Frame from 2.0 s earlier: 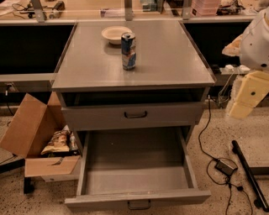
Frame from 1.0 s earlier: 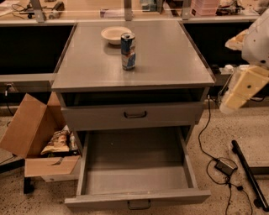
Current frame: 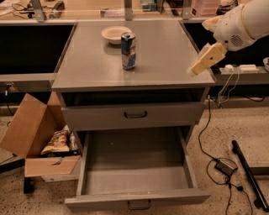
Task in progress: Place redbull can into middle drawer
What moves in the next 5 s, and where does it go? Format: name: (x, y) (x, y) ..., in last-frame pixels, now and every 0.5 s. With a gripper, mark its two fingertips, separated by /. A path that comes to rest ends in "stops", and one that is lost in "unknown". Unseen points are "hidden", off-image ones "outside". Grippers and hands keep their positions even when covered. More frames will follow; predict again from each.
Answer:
robot gripper with yellow fingers: (191, 73)/(204, 24) (171, 66)/(186, 24) (151, 59)/(168, 24) (148, 58)/(165, 23) (137, 52)/(156, 21) (128, 46)/(145, 17) (119, 40)/(134, 13) (114, 41)/(134, 17) (113, 45)/(134, 22) (116, 52)/(136, 33) (118, 52)/(134, 37)

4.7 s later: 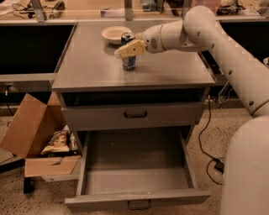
blue and silver Red Bull can: (129, 51) (128, 50) (127, 48) (124, 35) (121, 34) (118, 44) (113, 71) (109, 100) (110, 120) (113, 138) (118, 158)
robot gripper with yellow fingers: (117, 54)/(135, 36) (119, 51)/(133, 37) (121, 48)/(130, 38) (119, 37)/(129, 26) (117, 35)/(127, 24) (114, 46)/(123, 33) (110, 74)/(119, 58) (107, 103)/(114, 86) (107, 123)/(114, 106) (111, 142)/(117, 125) (116, 161)/(122, 146)

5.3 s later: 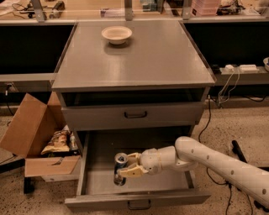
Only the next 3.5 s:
blue and silver Red Bull can: (121, 169) (122, 169) (124, 168) (127, 167) (130, 166) (132, 167) stops
robot gripper with yellow fingers: (119, 172)/(125, 158) (120, 173)/(126, 158) (122, 172)/(128, 158) (125, 171)/(130, 157) (128, 170)/(132, 157) (129, 170)/(134, 157) stops

